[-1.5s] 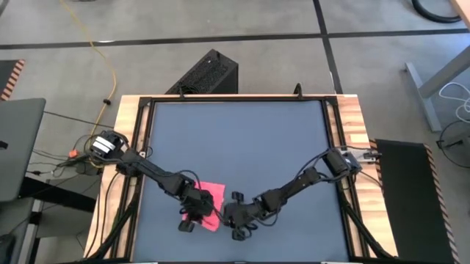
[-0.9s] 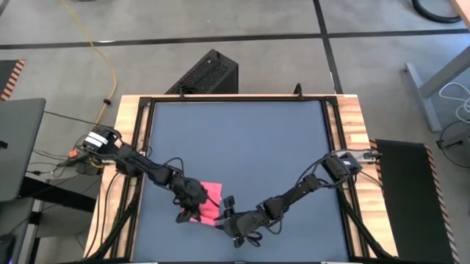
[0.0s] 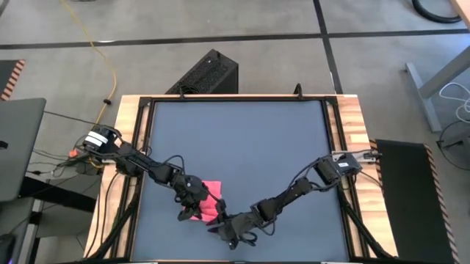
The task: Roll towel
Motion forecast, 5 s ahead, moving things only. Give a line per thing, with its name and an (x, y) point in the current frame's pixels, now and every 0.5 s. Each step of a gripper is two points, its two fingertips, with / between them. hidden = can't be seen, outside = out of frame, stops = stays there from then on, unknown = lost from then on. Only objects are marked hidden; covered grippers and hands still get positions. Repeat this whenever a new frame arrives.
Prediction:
robot's left gripper: (198, 217)/(198, 217) (198, 218)/(198, 218) (193, 204)/(193, 205) (193, 206)/(192, 207) (204, 207)/(204, 208) (201, 208)/(201, 209) (195, 209)/(195, 209) (194, 216)/(194, 216) (192, 212)/(192, 212) stops
robot's right gripper: (207, 230)/(205, 224) (208, 220)/(207, 216) (210, 218)/(209, 215) (210, 217)/(209, 214) (210, 217)/(209, 214) (210, 216)/(210, 213) (210, 216)/(210, 213) (208, 221)/(208, 217) (211, 227)/(207, 216) (210, 227)/(207, 218) (209, 223)/(206, 215)

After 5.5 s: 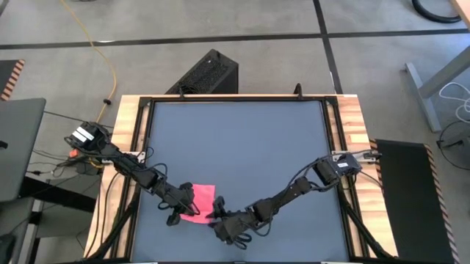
robot's left gripper: (191, 213)/(191, 213) (191, 214)/(191, 214) (191, 214)/(191, 214) (191, 213)/(191, 213) (189, 203)/(189, 203) (183, 204)/(183, 204) (185, 204)/(185, 204) (183, 211)/(183, 211) (195, 208)/(192, 215) (201, 211)/(197, 220) (201, 212)/(200, 213)
robot's right gripper: (208, 228)/(205, 219) (208, 225)/(205, 217) (209, 218)/(207, 212) (207, 218)/(206, 217) (207, 219)/(208, 218) (208, 219)/(208, 218) (215, 222)/(215, 221) (216, 219)/(216, 219) stops

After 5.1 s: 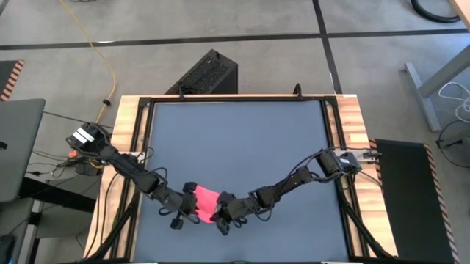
robot's left gripper: (201, 213)/(200, 213) (199, 214)/(199, 215) (200, 209)/(200, 209) (199, 208)/(199, 208) (199, 206)/(199, 209) (190, 196)/(190, 198) (191, 198)/(190, 201) (190, 196)/(189, 200) (188, 197)/(187, 200) stops
robot's right gripper: (214, 217)/(215, 216) (219, 212)/(221, 207) (210, 219)/(209, 212) (204, 215)/(203, 209) (206, 213)/(206, 207) (207, 214)/(207, 208) (207, 212)/(207, 206) (207, 212)/(207, 207) (207, 215)/(207, 208) (210, 220)/(208, 212) (209, 219)/(205, 211)

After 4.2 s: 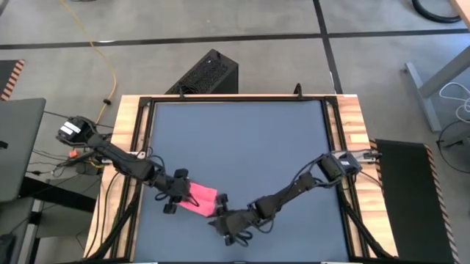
robot's right gripper: (207, 222)/(206, 216) (210, 220)/(207, 211) (209, 217)/(206, 210) (208, 211)/(207, 206) (204, 208)/(204, 208) (211, 220)/(211, 220) (216, 226)/(214, 219) (212, 226)/(208, 216) (209, 218)/(205, 208) (209, 214)/(207, 205) (209, 215)/(209, 214)

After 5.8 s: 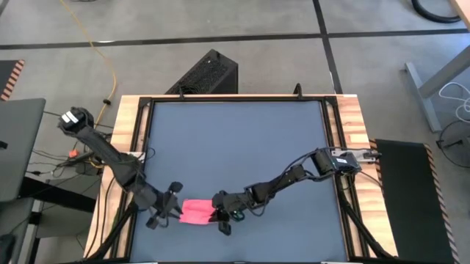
robot's left gripper: (183, 214)/(181, 218) (187, 226)/(185, 230) (189, 225)/(184, 232) (190, 215)/(184, 225) (190, 214)/(187, 221) (188, 218)/(188, 219) (184, 217)/(184, 217) stops
robot's right gripper: (211, 225)/(211, 224) (211, 225)/(211, 224) (211, 225)/(211, 223) (210, 224)/(211, 223) (210, 224)/(211, 223) (213, 227)/(213, 226) (212, 225)/(212, 224) (210, 225)/(211, 221) (208, 219)/(208, 211) (200, 224)/(200, 223) (199, 215)/(199, 215)

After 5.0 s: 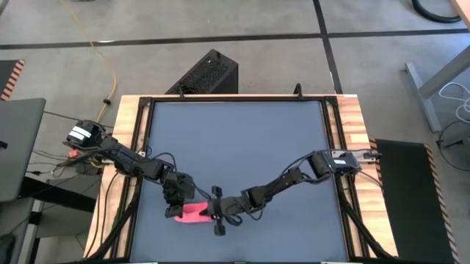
pink towel: (193, 213) (193, 212) (193, 211) (193, 211) (195, 210) (196, 211) (196, 212) (190, 210) (181, 200) (174, 191) (174, 191)
robot's left gripper: (183, 217)/(183, 217) (183, 216)/(183, 218) (175, 206)/(174, 208) (189, 205)/(187, 208) (195, 214)/(190, 222) (197, 205)/(194, 215) (194, 208)/(193, 216) (189, 216)/(189, 217) (181, 197)/(181, 197) (177, 189)/(177, 189) (179, 192)/(179, 192)
robot's right gripper: (199, 215)/(199, 215) (203, 210)/(203, 210) (203, 210)/(203, 210) (203, 209)/(203, 208) (203, 208)/(203, 208) (204, 208)/(204, 208) (207, 208)/(208, 206) (217, 200)/(218, 198) (229, 201)/(230, 200) (237, 197)/(237, 196) (240, 199)/(240, 198)

